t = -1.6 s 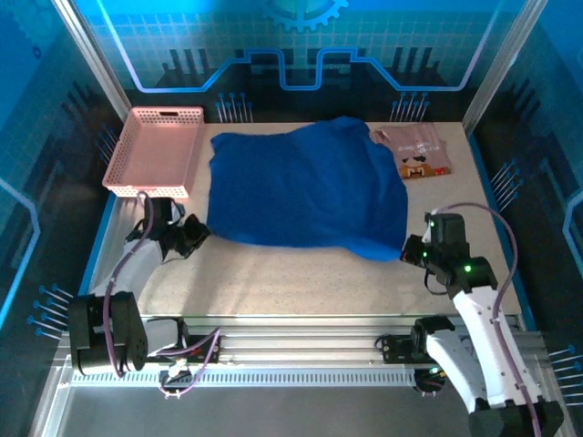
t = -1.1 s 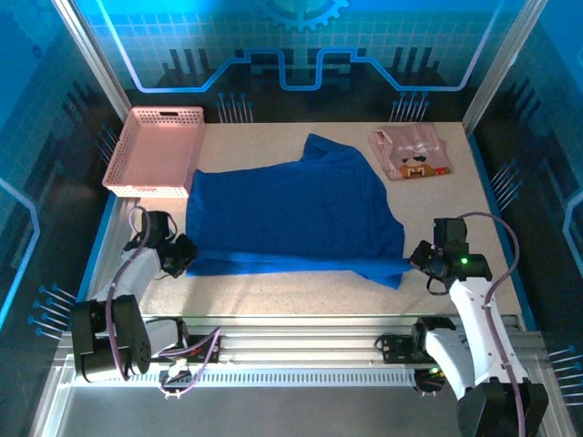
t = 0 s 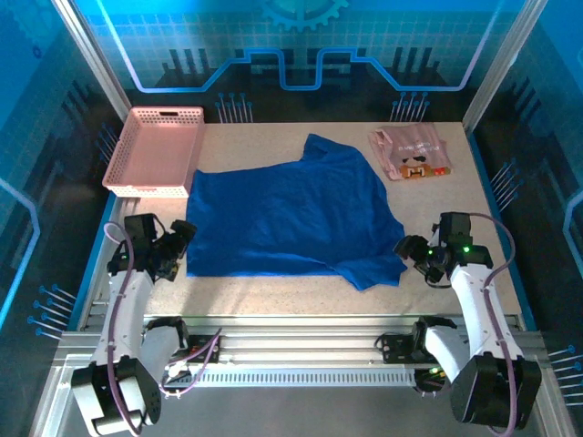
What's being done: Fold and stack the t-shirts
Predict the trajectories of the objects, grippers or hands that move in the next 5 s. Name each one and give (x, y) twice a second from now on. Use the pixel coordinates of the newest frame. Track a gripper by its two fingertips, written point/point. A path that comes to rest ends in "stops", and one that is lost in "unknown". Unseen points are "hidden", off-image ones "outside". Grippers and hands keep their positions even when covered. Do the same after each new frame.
robot's left gripper: (178, 262)/(192, 233) (190, 265)/(199, 239) (193, 258)/(202, 240) (198, 249)/(207, 234) (203, 245)/(206, 239) (201, 241)/(201, 240) (197, 249)/(203, 241) (196, 256)/(202, 248) (199, 251)/(199, 250) stops
robot's right gripper: (399, 251)/(417, 266) (397, 262)/(409, 275) (398, 263)/(408, 273) (398, 263)/(408, 273) (399, 263)/(408, 273) (399, 260)/(408, 270) (398, 260)/(407, 270) (398, 261)/(407, 270) (398, 261)/(407, 270) (397, 261)/(406, 270) (392, 265)/(401, 274)

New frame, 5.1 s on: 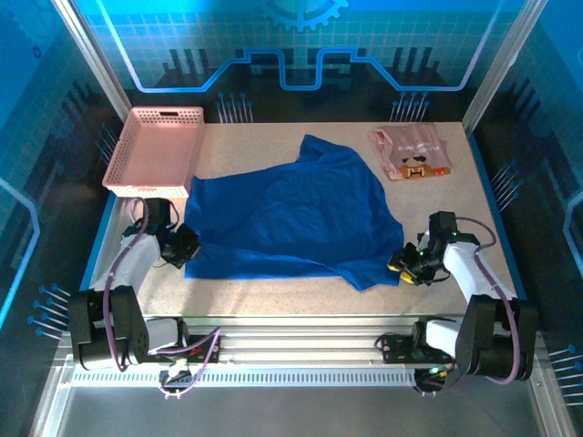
blue t-shirt: (298, 220) (298, 220) (298, 220) (296, 219) (295, 216) (294, 214) (292, 213) stops
robot's left gripper: (196, 249)/(197, 248) (196, 250)/(197, 250) (197, 251)/(198, 251) (197, 247)/(197, 247) (196, 248)/(196, 248) (190, 246)/(190, 246) (184, 248)/(184, 248) (185, 250)/(185, 249) (183, 255)/(183, 255) (180, 265)/(180, 265) (172, 256)/(189, 235)
robot's right gripper: (391, 267)/(401, 275) (396, 262)/(407, 271) (397, 264)/(404, 269) (402, 236)/(403, 236) (392, 212)/(392, 212) (382, 201)/(382, 202) (376, 199)/(376, 199) (371, 197)/(371, 197) (366, 190)/(367, 190) (361, 186)/(362, 187) (345, 197)/(366, 204)

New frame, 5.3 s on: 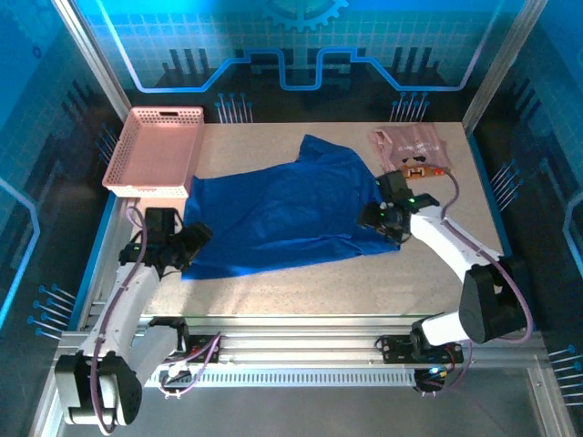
robot's left gripper: (193, 254)/(208, 236) (207, 273)/(215, 265) (200, 267)/(206, 259) (194, 275)/(209, 256) (217, 244)/(241, 232) (225, 237)/(249, 228) (224, 238)/(248, 228) (222, 248)/(247, 239) (217, 262)/(241, 251) (205, 271)/(229, 256) (192, 278)/(207, 264)
robot's right gripper: (363, 221)/(383, 229) (383, 237)/(394, 245) (399, 243)/(404, 246) (383, 232)/(396, 241) (346, 240)/(357, 246) (341, 233)/(351, 239) (342, 231)/(347, 234) (334, 215)/(334, 215) (308, 200)/(309, 200) (320, 206)/(336, 210) (360, 236)/(370, 241)

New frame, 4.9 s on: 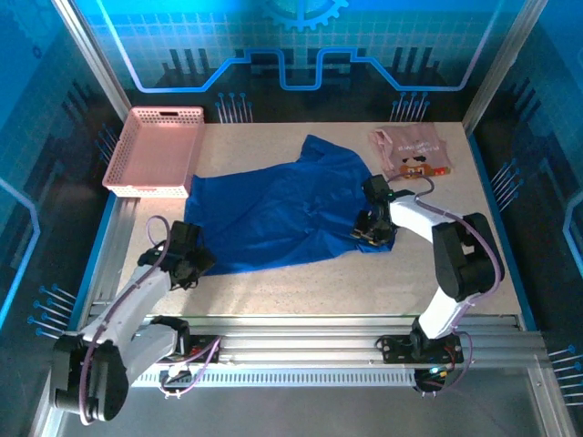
blue t-shirt: (289, 209) (297, 215) (298, 217) (299, 218) (301, 220) (309, 230) (308, 237) (307, 242) stops
robot's left gripper: (192, 275)/(207, 261) (193, 281)/(207, 269) (196, 289)/(209, 277) (206, 251)/(225, 234) (212, 261)/(219, 253) (219, 270)/(228, 263) (213, 262)/(233, 243) (208, 203)/(228, 188) (201, 194)/(218, 182) (198, 200)/(215, 190) (199, 197)/(213, 189)
robot's right gripper: (358, 235)/(369, 240) (373, 248)/(385, 253) (396, 276)/(409, 282) (374, 239)/(388, 247) (375, 250)/(381, 253) (390, 272)/(398, 275) (388, 248)/(405, 255) (325, 177)/(344, 180) (319, 170)/(336, 171) (325, 159)/(341, 160) (324, 160)/(341, 162)

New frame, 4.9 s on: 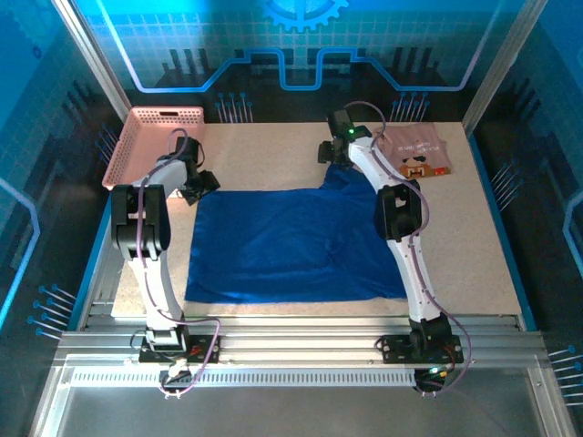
robot's left gripper: (198, 199)/(213, 189) (203, 192)/(212, 187) (209, 189)/(211, 187) (209, 189)/(210, 189) (208, 186)/(208, 185) (198, 195)/(210, 187) (195, 197)/(207, 190) (198, 190)/(206, 186) (196, 193)/(207, 187) (196, 194)/(204, 191) (202, 194)/(202, 194)
robot's right gripper: (324, 159)/(341, 161) (329, 157)/(345, 161) (332, 159)/(340, 161) (338, 160)/(339, 160) (344, 135)/(345, 135) (345, 144)/(346, 144) (345, 147)/(346, 147) (347, 147)/(348, 147) (352, 147)/(352, 147) stops

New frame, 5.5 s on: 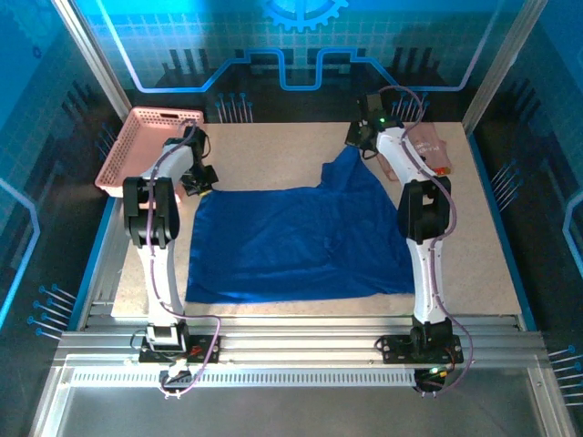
blue t-shirt: (308, 238) (306, 239) (305, 240) (305, 246) (307, 255) (307, 257) stops
robot's left gripper: (205, 192)/(206, 192) (204, 182)/(205, 182) (201, 190)/(201, 190) (196, 207)/(196, 207) (192, 227)/(192, 227) (192, 246)/(192, 246) (191, 255)/(191, 254) (192, 258)/(192, 258) (185, 261)/(197, 254) (214, 206)/(238, 195) (319, 213)/(335, 211)
robot's right gripper: (356, 141)/(357, 141) (362, 137)/(362, 138) (380, 153)/(381, 153) (399, 186)/(400, 186) (405, 209)/(405, 210) (408, 228)/(408, 228) (406, 239)/(406, 240) (403, 256)/(404, 256) (401, 266)/(402, 267) (386, 248)/(409, 262) (381, 232)/(396, 240)

